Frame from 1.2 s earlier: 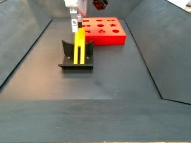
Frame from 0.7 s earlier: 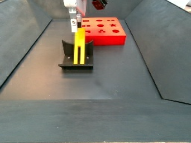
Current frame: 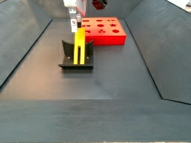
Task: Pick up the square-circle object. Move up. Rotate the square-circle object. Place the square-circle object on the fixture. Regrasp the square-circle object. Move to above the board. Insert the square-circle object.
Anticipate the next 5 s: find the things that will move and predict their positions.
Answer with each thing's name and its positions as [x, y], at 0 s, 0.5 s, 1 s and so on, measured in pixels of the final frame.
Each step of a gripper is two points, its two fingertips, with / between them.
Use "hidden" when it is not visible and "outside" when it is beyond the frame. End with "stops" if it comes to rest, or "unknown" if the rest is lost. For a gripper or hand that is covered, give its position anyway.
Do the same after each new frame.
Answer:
yellow two-pronged square-circle object: [79, 45] [79, 45] [79, 45] [79, 45] [80, 42] [81, 40] [82, 30] [83, 16] [98, 3] hidden hidden
gripper: [79, 32]/[75, 32] [79, 32]/[75, 32] [79, 32]/[75, 32] [79, 32]/[75, 32] [79, 32]/[75, 32] [77, 32]/[75, 32] [80, 18]/[79, 16] [81, 2]/outside outside outside outside

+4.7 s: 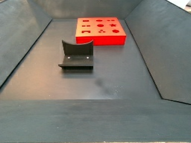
yellow two-pronged square-circle object: hidden hidden hidden hidden hidden [106, 3] [106, 3] [110, 4] [112, 6] [112, 7] [112, 9]

